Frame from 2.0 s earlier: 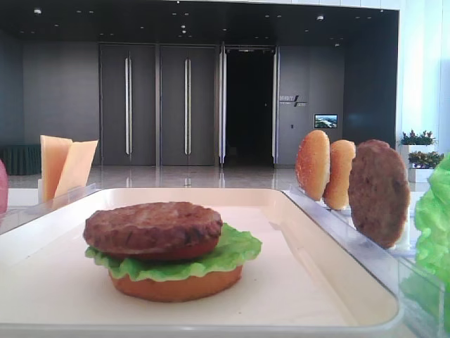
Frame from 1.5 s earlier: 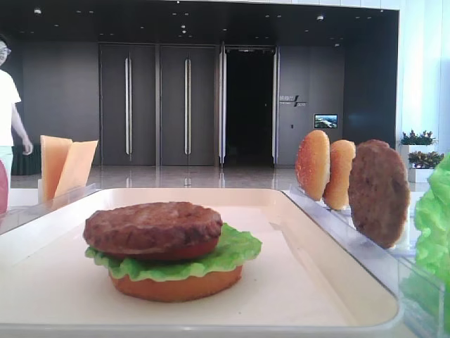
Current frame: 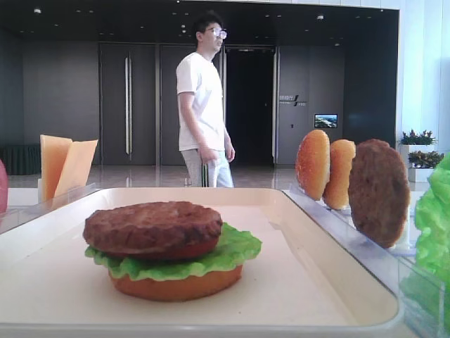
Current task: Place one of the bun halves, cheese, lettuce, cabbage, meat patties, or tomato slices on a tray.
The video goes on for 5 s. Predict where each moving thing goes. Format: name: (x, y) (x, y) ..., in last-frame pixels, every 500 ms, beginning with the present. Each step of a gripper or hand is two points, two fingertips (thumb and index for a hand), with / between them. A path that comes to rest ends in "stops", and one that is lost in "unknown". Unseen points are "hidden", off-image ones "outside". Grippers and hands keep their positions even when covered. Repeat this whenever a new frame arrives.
human hand on the left: (217, 163)/(212, 168) (292, 169)/(287, 174) (418, 173)/(413, 179) outside outside outside outside outside outside outside outside
robot's left gripper: outside outside outside outside outside outside (34, 107)/(57, 105) (77, 105)/(99, 103) (73, 109)/(96, 107) (74, 139)/(96, 137) (69, 159)/(92, 159)

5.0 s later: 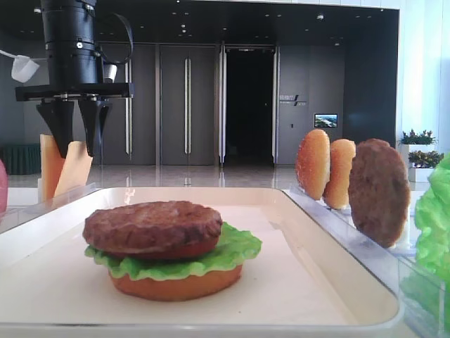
yellow cheese slice: (74, 174) (73, 174) (75, 173) (76, 173) (81, 164) (90, 123) (78, 69) (46, 43) (14, 17) hidden hidden
robot's left gripper: (69, 160)/(92, 160) (69, 163)/(91, 163) (78, 163)/(82, 163) (82, 163)/(85, 163) (83, 162)/(86, 162) (89, 113)/(92, 112) (82, 52)/(85, 52) (77, 41)/(80, 41) outside outside outside

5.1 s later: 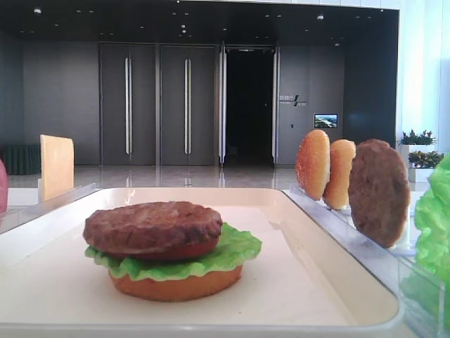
yellow cheese slice: hidden hidden (188, 15) (228, 3) (227, 19) (213, 59) (196, 107) (179, 154) (161, 149) (145, 151) (142, 185)
robot's left gripper: outside outside outside outside outside (176, 34)/(178, 29) (151, 77)/(154, 72) (165, 140)/(167, 135) (132, 117)/(134, 112) (130, 134)/(132, 129) (127, 179)/(129, 175)

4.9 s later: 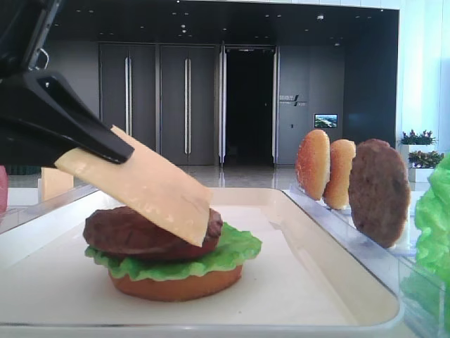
yellow cheese slice: (142, 185) (144, 187) (140, 196) (136, 205) (135, 209) stops
robot's left gripper: (127, 175)/(129, 171) (129, 174)/(132, 168) (113, 199)/(140, 139) (82, 197)/(111, 124) (102, 166)/(128, 100) (97, 149)/(128, 91) (25, 96)/(67, 55) outside outside outside outside

